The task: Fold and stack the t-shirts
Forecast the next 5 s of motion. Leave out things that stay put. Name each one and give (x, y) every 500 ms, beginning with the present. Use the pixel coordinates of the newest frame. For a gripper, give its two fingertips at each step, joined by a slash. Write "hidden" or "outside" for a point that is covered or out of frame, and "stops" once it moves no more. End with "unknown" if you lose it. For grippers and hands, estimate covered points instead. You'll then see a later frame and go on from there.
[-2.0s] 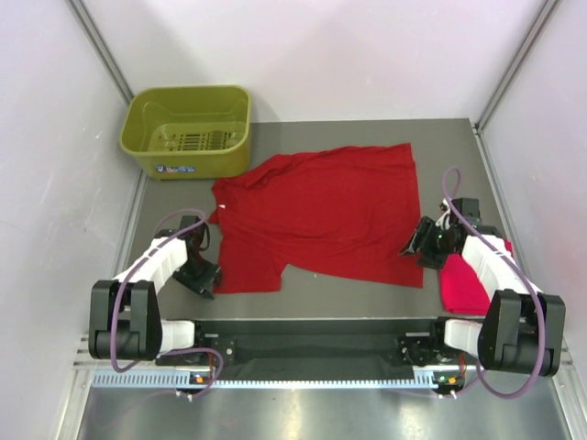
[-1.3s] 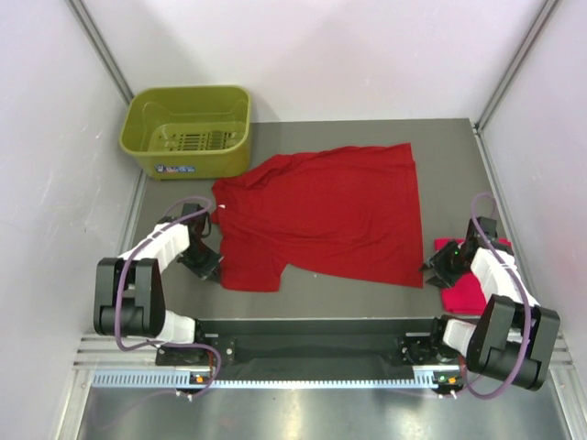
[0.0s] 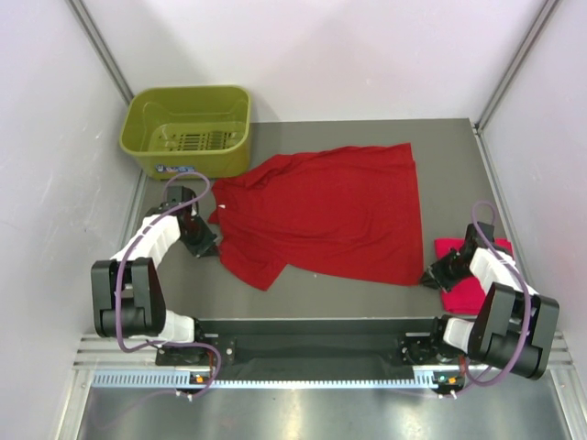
dark red t-shirt: (320, 215) (318, 206) (314, 183) (292, 130) (299, 169) (316, 227) (329, 258) (327, 252) (328, 257) (331, 265) (333, 269)
robot's left gripper: (218, 253)/(218, 253) (216, 238)/(216, 238) (200, 150)/(200, 150) (172, 50)/(172, 50) (98, 52)/(98, 52) (156, 59)/(156, 59) (223, 163)/(223, 163) (230, 163)/(230, 163) (237, 175)/(237, 175) (235, 213)/(235, 213) (238, 236)/(238, 236)
robot's right gripper: (421, 282)/(421, 283) (417, 263)/(417, 263) (441, 180)/(441, 180) (470, 126)/(470, 126) (562, 120)/(562, 120) (506, 121)/(506, 121) (422, 150)/(422, 150) (410, 149)/(410, 149) (411, 161)/(411, 161) (428, 167)/(428, 167) (425, 186)/(425, 186)

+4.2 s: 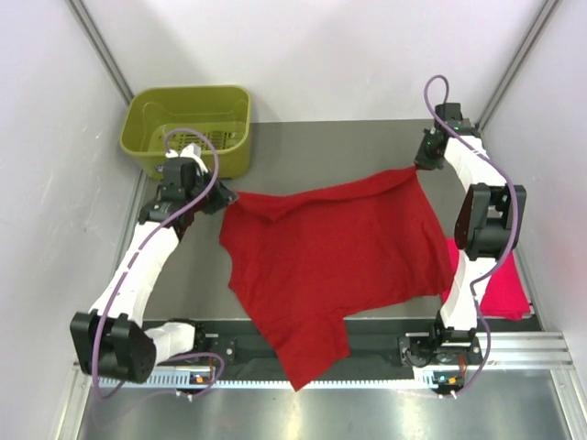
dark red t-shirt: (329, 261) (333, 269) (334, 270) (334, 271) (335, 271) (335, 271) (335, 271) (335, 271) (334, 270) (328, 262) (320, 251)
robot's left gripper: (236, 196)/(236, 196) (236, 224)/(236, 224) (238, 240)/(238, 240) (226, 261)/(241, 249) (226, 239)/(239, 231) (230, 232)/(242, 225) (230, 228)/(242, 221) (230, 228)/(239, 223) (233, 221)/(233, 221) (219, 216)/(219, 216) (207, 210)/(207, 210)
robot's right gripper: (418, 167)/(418, 167) (426, 171)/(426, 171) (426, 186)/(426, 186) (432, 203)/(444, 206) (417, 163)/(432, 168) (413, 177)/(423, 181) (410, 181)/(421, 185) (411, 181)/(421, 185) (413, 184)/(414, 184) (410, 175)/(410, 175) (395, 165)/(395, 165)

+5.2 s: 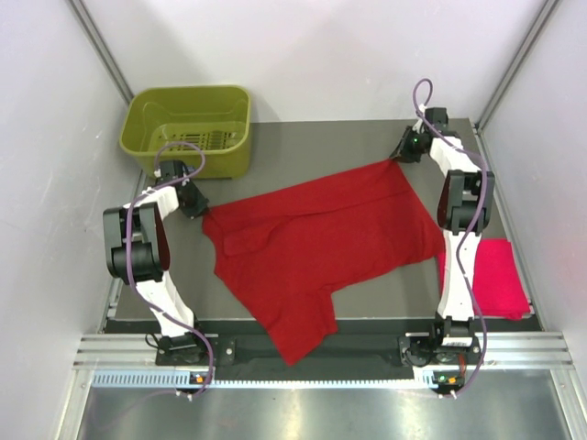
robot's left gripper: (208, 211)/(208, 211) (196, 217)/(209, 206) (219, 247)/(234, 235) (223, 255)/(235, 244) (223, 224)/(223, 224) (222, 209)/(222, 209) (222, 209)/(222, 209) (221, 209)/(221, 209) (226, 233)/(226, 233) (231, 253)/(231, 253) (231, 262)/(234, 259)
robot's right gripper: (391, 158)/(392, 159) (405, 157)/(419, 163) (344, 188)/(356, 194) (280, 234)/(284, 236) (277, 242)/(279, 243) (267, 235)/(270, 237) (264, 237)/(268, 241) (264, 238)/(264, 238) (275, 236)/(275, 236) (291, 248)/(291, 248) (294, 247)/(297, 247)

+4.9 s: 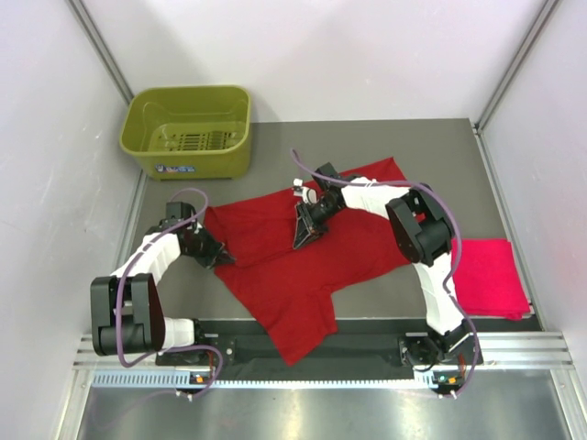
robot's left gripper: (234, 260)/(234, 260) (206, 244)/(225, 226) (203, 223)/(224, 212) (206, 221)/(219, 215) (208, 219)/(213, 217) (208, 219)/(212, 217) (208, 218)/(211, 217) (195, 223)/(214, 211) (222, 257)/(235, 244) (236, 266)/(242, 260) (232, 271)/(240, 264)
robot's right gripper: (295, 248)/(296, 248) (325, 235)/(331, 236) (303, 243)/(310, 244) (294, 250)/(301, 251) (289, 250)/(294, 251) (290, 251)/(290, 251) (297, 252)/(297, 252) (302, 251)/(302, 251) (299, 241)/(301, 241) (299, 246)/(302, 246) (296, 245)/(301, 246)

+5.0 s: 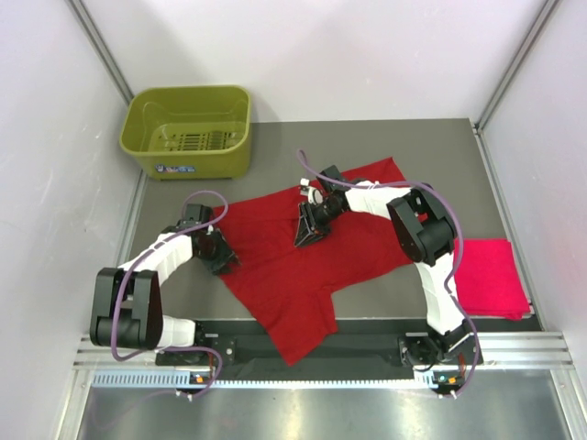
dark red t-shirt: (318, 246) (318, 246) (318, 246) (318, 246) (318, 246) (318, 246) (318, 246) (318, 246) (317, 245) (307, 244) (302, 243)
robot's left gripper: (232, 270)/(240, 264) (237, 263)/(239, 262) (241, 263)/(241, 263) (244, 262)/(244, 262) (245, 267)/(245, 267) (241, 274)/(248, 267) (211, 231)/(230, 219) (199, 219)/(219, 211) (207, 214)/(207, 214) (183, 215)/(198, 209) (191, 212)/(207, 203)
robot's right gripper: (296, 245)/(301, 246) (295, 245)/(300, 246) (293, 248)/(296, 249) (297, 250)/(297, 250) (301, 247)/(301, 247) (304, 244)/(304, 244) (319, 242)/(326, 241) (334, 234)/(341, 234) (339, 231)/(345, 232) (370, 221)/(379, 224) (387, 182)/(394, 188)

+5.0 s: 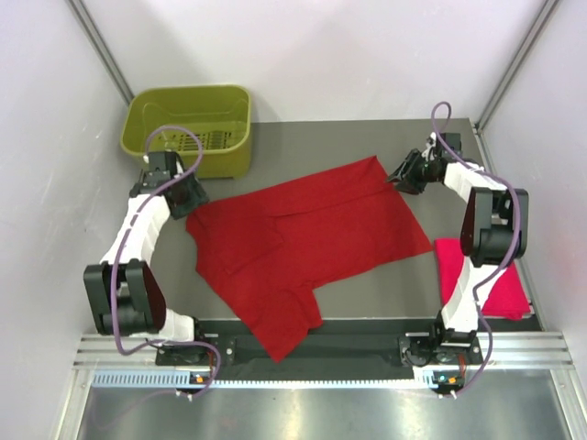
robot's left gripper: (192, 212)/(207, 203) (212, 222)/(226, 215) (203, 227)/(216, 219) (189, 224)/(203, 213) (185, 225)/(203, 210) (187, 222)/(204, 206) (187, 215)/(205, 200) (197, 209)/(197, 209) (191, 213)/(191, 213) (189, 208)/(189, 208) (176, 214)/(189, 202)
robot's right gripper: (387, 181)/(394, 188) (377, 149)/(384, 154) (371, 150)/(377, 154) (362, 155)/(369, 159) (366, 156)/(376, 159) (371, 158)/(377, 160) (372, 156)/(372, 156) (371, 153)/(371, 153) (377, 155)/(377, 155) (375, 150)/(375, 150) (390, 148)/(399, 155)

